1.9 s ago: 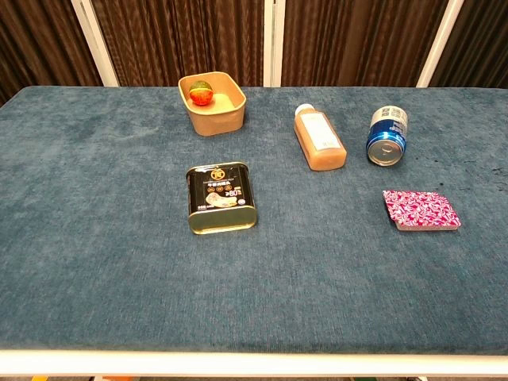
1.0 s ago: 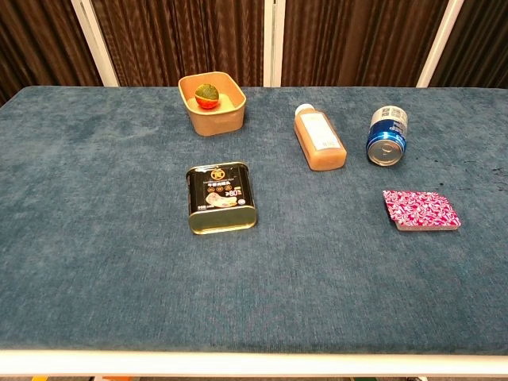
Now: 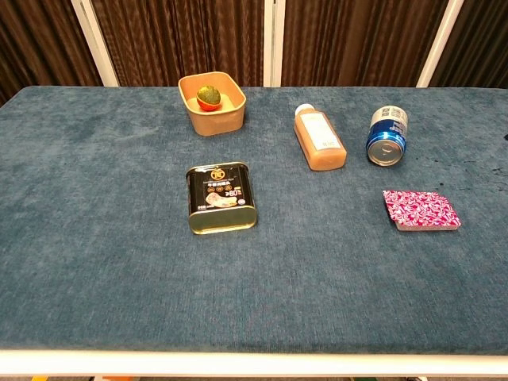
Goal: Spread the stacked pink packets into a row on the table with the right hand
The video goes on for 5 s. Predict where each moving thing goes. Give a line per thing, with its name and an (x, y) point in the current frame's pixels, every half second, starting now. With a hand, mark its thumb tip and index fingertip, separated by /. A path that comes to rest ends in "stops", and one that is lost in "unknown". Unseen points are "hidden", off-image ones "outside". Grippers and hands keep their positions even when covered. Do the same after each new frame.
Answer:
pink patterned card packet: (421, 209) (421, 209) (421, 209) (421, 209) (421, 209) (421, 209) (421, 208) (421, 209) (423, 208) (422, 204) (378, 200)
right robot hand: outside (488, 236)/(437, 152) (444, 229)/(410, 176) (430, 231)/(398, 181) (428, 230)/(398, 183) (426, 232)/(399, 189) (425, 231)/(399, 190) (425, 229)/(401, 190) (426, 227)/(403, 190) (425, 222)/(403, 186) (384, 220)/(360, 184)

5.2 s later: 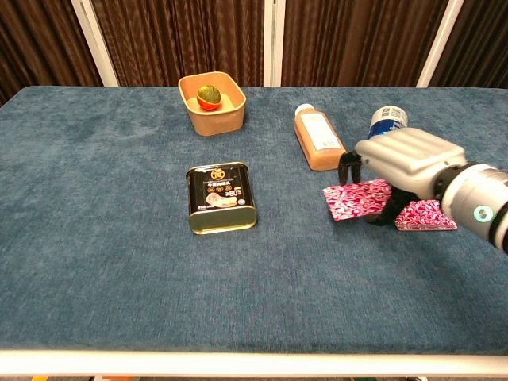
pink patterned card packet: (360, 199) (321, 207) (321, 214) stops
pink patterned card packet: (421, 212) (421, 212) (421, 212) (421, 212) (421, 212) (421, 212) (423, 213) (425, 214) (428, 208) (445, 199) (496, 202)
right robot hand: (367, 220)/(343, 183) (345, 221)/(324, 192) (350, 231)/(320, 193) (367, 227)/(325, 168) (420, 227)/(379, 173) (432, 235)/(396, 189) (429, 235)/(399, 195) (426, 233)/(402, 197) (429, 227)/(406, 191) (445, 218)/(422, 182) (499, 221)/(477, 184)

